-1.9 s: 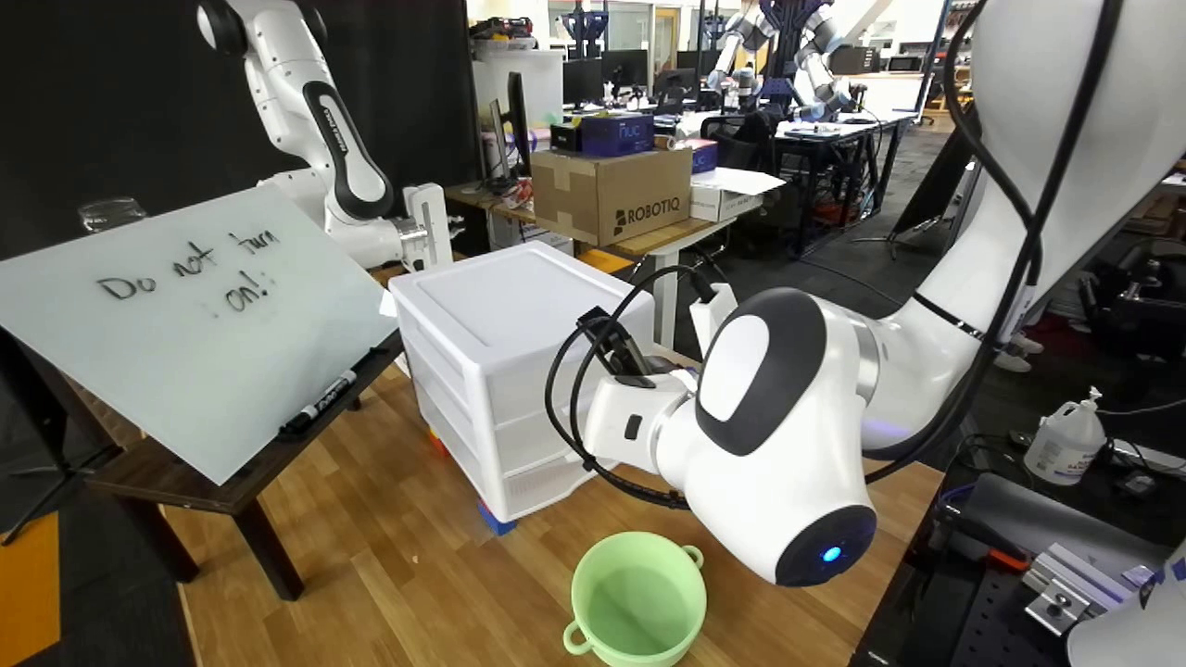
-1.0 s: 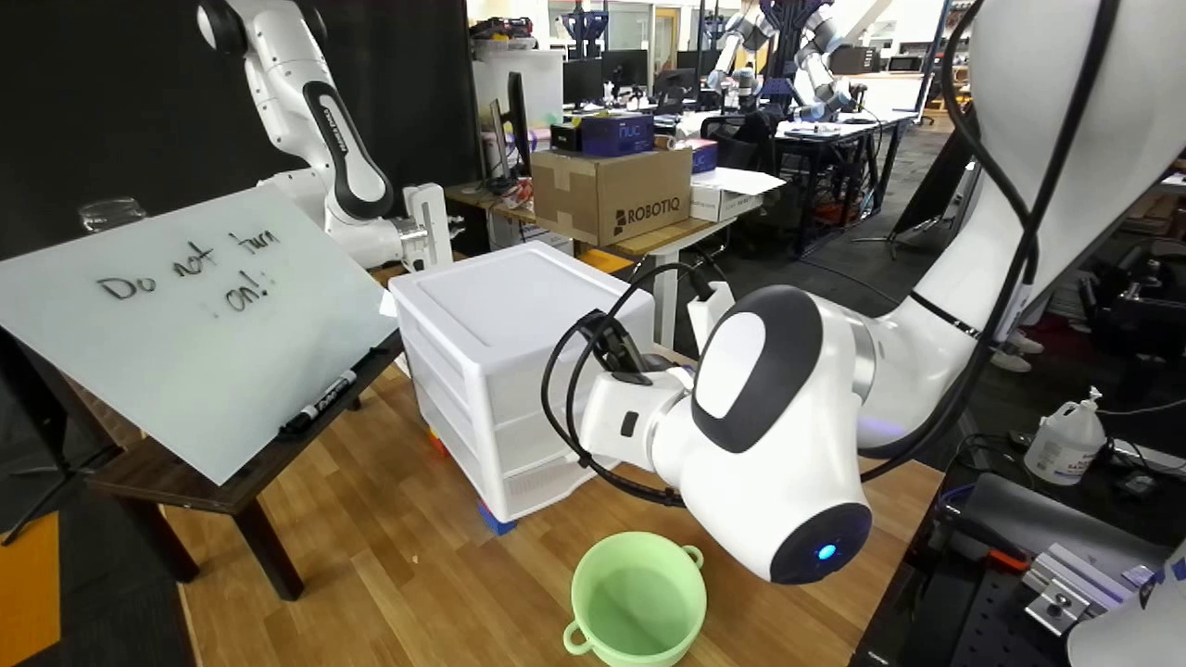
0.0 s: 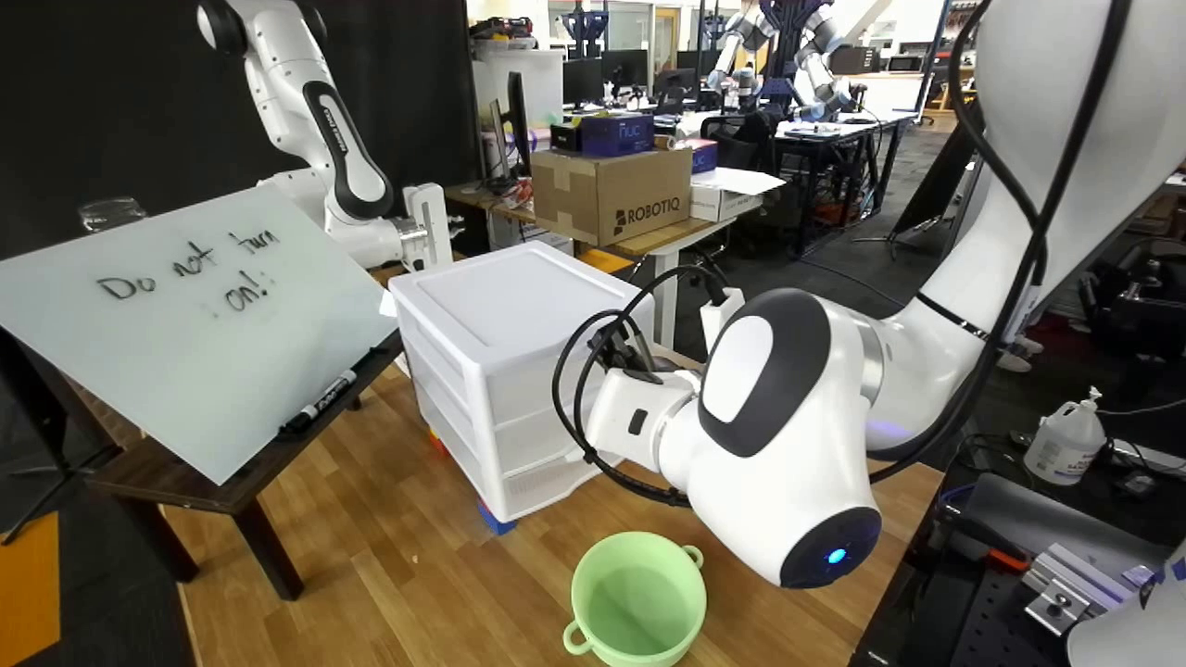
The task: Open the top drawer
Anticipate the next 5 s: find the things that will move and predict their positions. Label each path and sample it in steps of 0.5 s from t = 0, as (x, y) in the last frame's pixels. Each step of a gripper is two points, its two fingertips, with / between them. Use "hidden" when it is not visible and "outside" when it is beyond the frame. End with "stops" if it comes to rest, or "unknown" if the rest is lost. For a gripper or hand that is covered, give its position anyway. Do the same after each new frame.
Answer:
gripper: (593, 348)/(598, 358) (593, 348)/(598, 358) (604, 354)/(609, 364) (619, 364)/(624, 374) (615, 364)/(627, 385) (603, 354)/(630, 406) (603, 353)/(632, 409) (599, 342)/(627, 399) (602, 342)/(629, 398) (603, 353)/(617, 382) (607, 367)/(608, 367)

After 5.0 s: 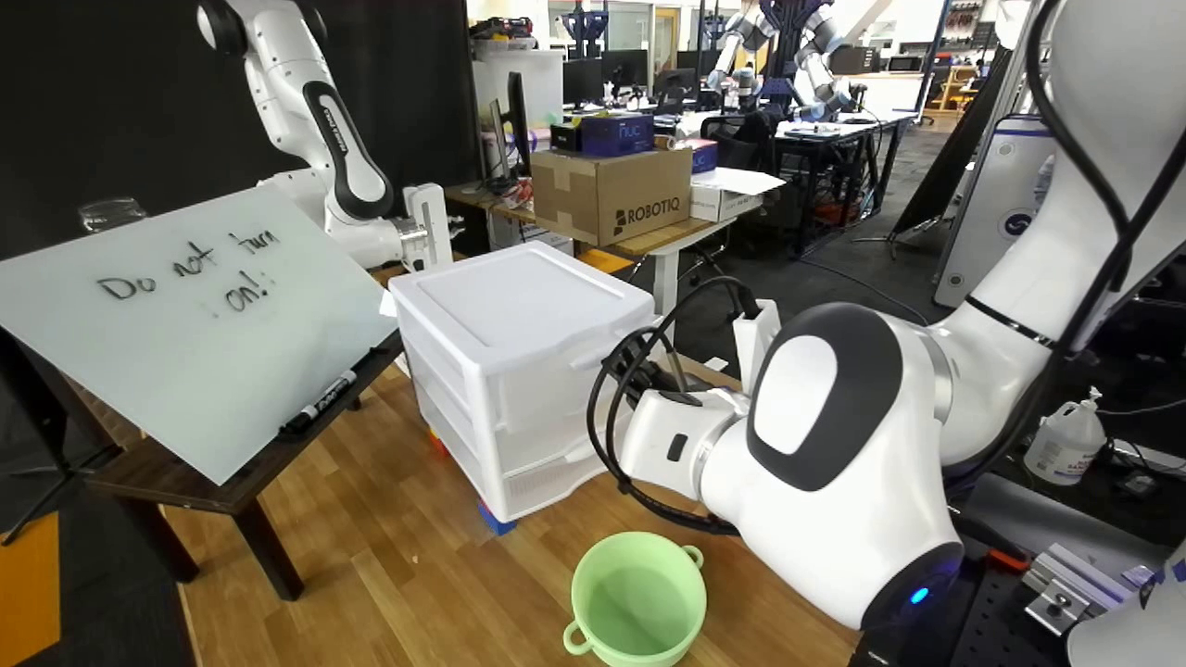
gripper: (607, 367)/(608, 367) (606, 363)/(606, 364) (606, 363)/(607, 364) (616, 369)/(617, 370) (619, 360)/(625, 373) (611, 354)/(627, 389) (570, 333)/(598, 391) (572, 343)/(600, 400) (573, 355)/(591, 390) (576, 361)/(581, 373) (576, 362)/(581, 373)

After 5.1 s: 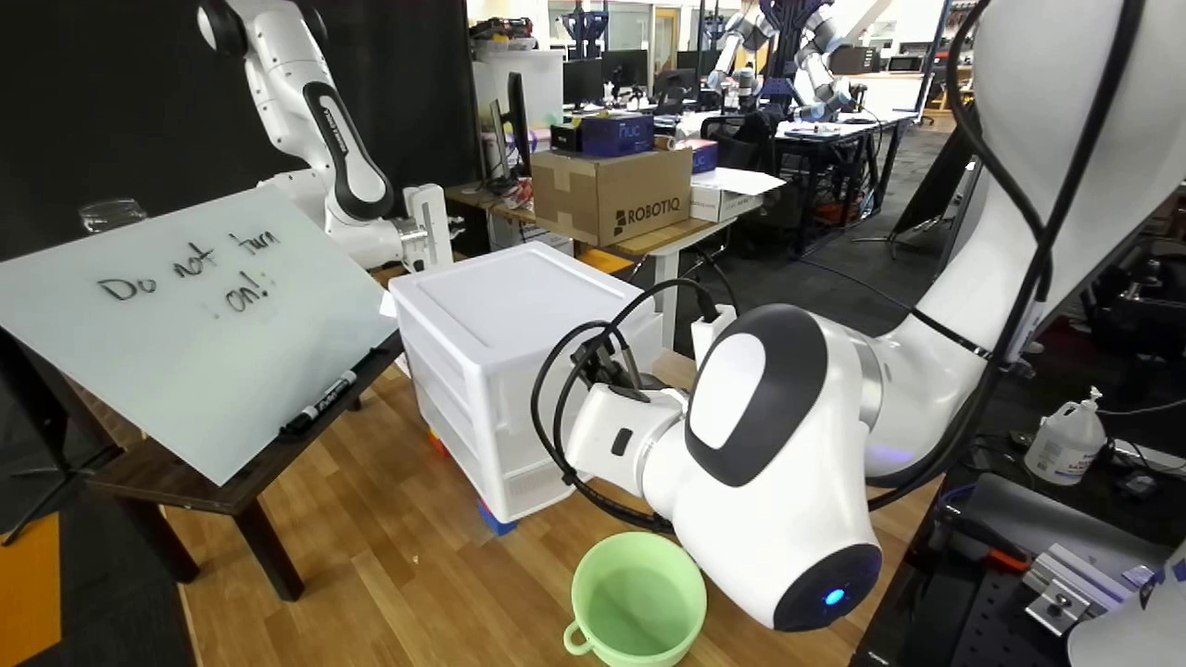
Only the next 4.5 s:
translucent white plastic drawer: (528, 335) (532, 335) (534, 338) (540, 343) (550, 349) (566, 360) (582, 370) (590, 375) (596, 382) (597, 384)
gripper: (576, 361)/(581, 373) (578, 360)/(583, 371) (583, 361)/(587, 372) (587, 367)/(591, 379) (597, 379)/(602, 391) (613, 393)/(618, 405) (644, 403)/(647, 415) (654, 404)/(656, 417) (672, 410)/(672, 427) (672, 404)/(673, 435)

